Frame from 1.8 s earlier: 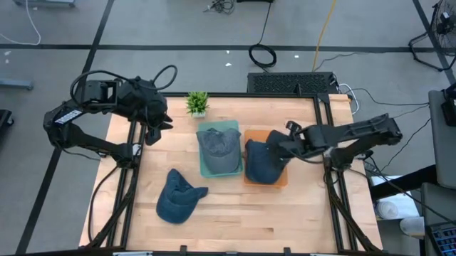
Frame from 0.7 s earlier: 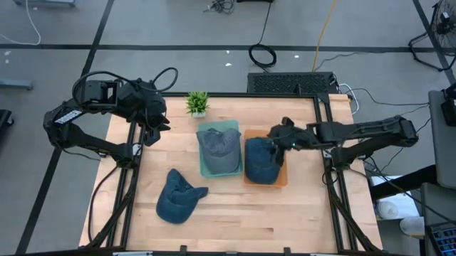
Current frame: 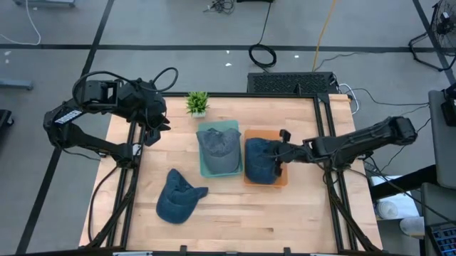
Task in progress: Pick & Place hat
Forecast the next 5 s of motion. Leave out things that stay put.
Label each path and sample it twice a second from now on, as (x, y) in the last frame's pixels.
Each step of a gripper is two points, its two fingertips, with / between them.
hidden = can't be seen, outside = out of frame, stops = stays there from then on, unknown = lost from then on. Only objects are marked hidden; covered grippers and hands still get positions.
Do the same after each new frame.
robot's left gripper: (170, 123)/(171, 128) (170, 123)/(171, 128) (170, 123)/(171, 128) (170, 123)/(171, 128) (170, 124)/(171, 130) (172, 125)/(173, 132) (165, 136)/(168, 147) (162, 162)/(165, 172) (163, 184)/(168, 198) (156, 205)/(159, 220) (151, 213)/(154, 227)
robot's right gripper: (263, 152)/(263, 151) (263, 148)/(263, 148) (257, 151)/(257, 151) (257, 147)/(257, 147) (258, 139)/(259, 137) (258, 137)/(262, 123) (259, 139)/(263, 120) (259, 139)/(263, 120) (259, 147)/(260, 128) (260, 153)/(260, 134) (260, 152)/(260, 133)

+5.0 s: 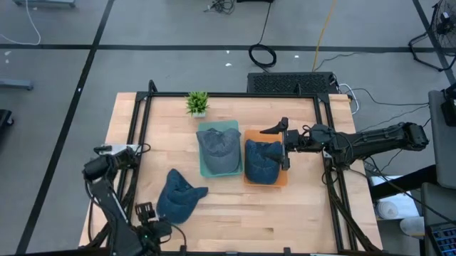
dark blue baseball cap: (179, 198) (179, 198) (179, 198) (182, 192) (184, 188) (184, 192) (191, 197) (202, 200) (214, 185) (225, 142) (236, 100)
robot's left gripper: (151, 213)/(154, 227) (156, 212)/(158, 225) (162, 212)/(163, 224) (161, 199)/(164, 209) (166, 197)/(167, 200) (163, 206)/(163, 206) (163, 207)/(163, 207) (170, 208)/(170, 209) (190, 188)/(190, 188) (205, 141)/(205, 141) (213, 104)/(213, 104)
robot's right gripper: (260, 152)/(260, 133) (260, 152)/(260, 132) (260, 152)/(260, 132) (261, 150)/(261, 130) (262, 150)/(262, 130) (264, 147)/(264, 127) (270, 158)/(263, 139) (273, 162)/(263, 147) (296, 183)/(276, 173) (281, 165)/(266, 150) (258, 154)/(251, 143)

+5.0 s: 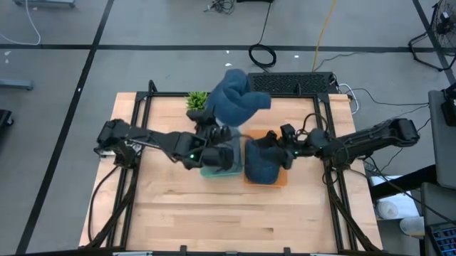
dark blue baseball cap: (236, 100) (240, 105) (243, 111) (242, 118) (240, 126) (244, 130) (250, 132) (261, 149) (270, 165) (269, 167) (262, 166)
robot's left gripper: (213, 104)/(213, 104) (219, 98)/(219, 98) (221, 120)/(221, 120) (220, 126)/(220, 126) (218, 132)/(218, 132) (221, 136)/(223, 138) (214, 142)/(220, 151) (219, 159)/(221, 173) (232, 162)/(231, 175) (238, 164)/(235, 178) (244, 173)/(241, 185)
robot's right gripper: (258, 154)/(251, 143) (268, 122)/(259, 116) (259, 141)/(252, 133) (250, 138)/(246, 133) (247, 135)/(245, 134) (245, 138)/(245, 138) (256, 140)/(256, 140) (274, 161)/(274, 161) (287, 179)/(287, 179) (283, 181)/(283, 181) (274, 180)/(274, 180)

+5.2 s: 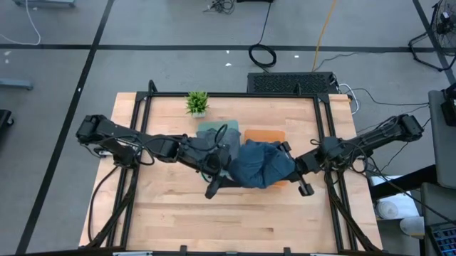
dark blue baseball cap: (260, 166) (255, 167) (245, 169) (240, 173) (241, 177) (243, 179) (243, 179) (244, 177) (249, 170) (257, 167) (271, 167)
robot's left gripper: (244, 176)/(241, 187) (240, 183)/(240, 183) (225, 181)/(225, 182) (216, 186)/(216, 186) (218, 188)/(218, 189) (219, 192)/(219, 192) (220, 192)/(220, 192) (221, 190)/(221, 190) (221, 186)/(221, 187) (211, 167)/(210, 174) (195, 150)/(193, 163)
robot's right gripper: (272, 179)/(272, 179) (272, 178)/(270, 175) (277, 184)/(269, 170) (277, 167)/(273, 152) (266, 166)/(264, 152) (255, 168)/(251, 154) (248, 176)/(244, 162) (248, 172)/(248, 172) (266, 177)/(266, 177) (279, 177)/(279, 177) (279, 173)/(279, 173)

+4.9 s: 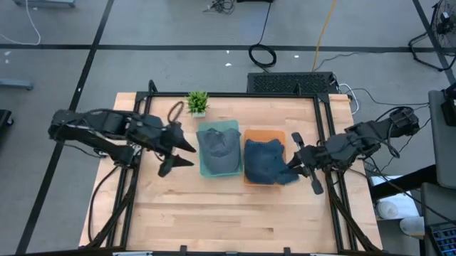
dark blue baseball cap: (270, 166) (272, 172) (265, 164) (267, 165) (267, 165) (264, 162) (261, 161) (261, 159) stops
robot's left gripper: (197, 152)/(195, 164) (191, 148)/(189, 161) (191, 147)/(189, 160) (191, 147)/(189, 160) stops
robot's right gripper: (280, 172)/(280, 172) (276, 166)/(276, 166) (277, 161)/(277, 161) (281, 159)/(281, 159) (282, 163)/(282, 163) (268, 157)/(268, 157) (259, 154)/(259, 154) (262, 146)/(261, 139) (260, 151)/(262, 140) (261, 146)/(261, 144) (261, 146)/(261, 146)

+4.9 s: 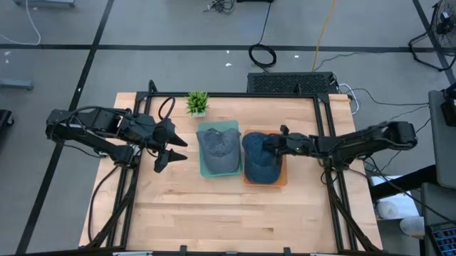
robot's left gripper: (188, 145)/(188, 158) (188, 144)/(188, 156) (188, 144)/(188, 156) (190, 139)/(191, 152) (182, 137)/(182, 151) (174, 135)/(173, 149) (174, 139)/(173, 152) (175, 142)/(174, 155) (176, 145)/(176, 157) (177, 146)/(177, 158) (179, 164)/(174, 176)
robot's right gripper: (262, 144)/(262, 144) (258, 150)/(258, 150) (260, 139)/(260, 139) (265, 138)/(265, 138) (271, 151)/(271, 151) (281, 150)/(281, 150) (287, 151)/(287, 151) (285, 150)/(285, 150) (283, 152)/(283, 152) (283, 145)/(283, 145) (282, 149)/(282, 149)

